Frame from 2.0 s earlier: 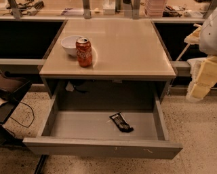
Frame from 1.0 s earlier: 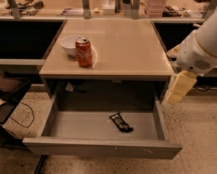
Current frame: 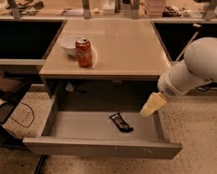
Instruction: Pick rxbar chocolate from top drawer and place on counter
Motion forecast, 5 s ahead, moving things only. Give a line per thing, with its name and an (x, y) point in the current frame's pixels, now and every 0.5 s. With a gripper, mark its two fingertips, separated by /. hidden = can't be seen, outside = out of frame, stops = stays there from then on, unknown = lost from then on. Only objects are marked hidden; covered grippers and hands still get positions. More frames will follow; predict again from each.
robot gripper with yellow fingers: (143, 115)/(157, 77) (136, 115)/(153, 82) (129, 115)/(148, 88) (123, 116)/(145, 92) (121, 116)/(142, 97) (116, 127)/(135, 106) (106, 137)/(125, 113) (107, 136)/(126, 112) (107, 136)/(126, 113) (106, 135)/(125, 113) (108, 133)/(124, 115)

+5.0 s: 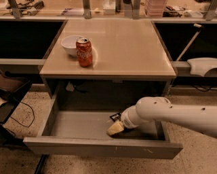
black rxbar chocolate bar: (121, 123) (121, 123) (123, 122) (123, 116) (123, 97) (120, 69) (118, 67) (123, 58) (129, 45) (134, 45) (134, 50)
robot gripper with yellow fingers: (108, 133)/(124, 115) (112, 126)/(124, 117) (115, 123)/(123, 118) (115, 117)/(123, 112) (113, 97)/(122, 91) (109, 69)/(118, 63) (106, 66)/(115, 60) (112, 56)/(119, 51) (120, 42)/(126, 38) (126, 41)/(132, 38) (126, 46)/(132, 43)

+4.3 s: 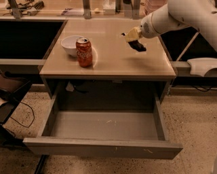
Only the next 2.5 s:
black rxbar chocolate bar: (134, 43) (134, 49) (135, 54) (135, 57) (134, 58) (134, 59)
robot gripper with yellow fingers: (126, 39)/(132, 36) (126, 45)/(132, 41) (127, 50)/(132, 46) (127, 53)/(132, 50) (126, 54)/(134, 49) (124, 54)/(136, 48)

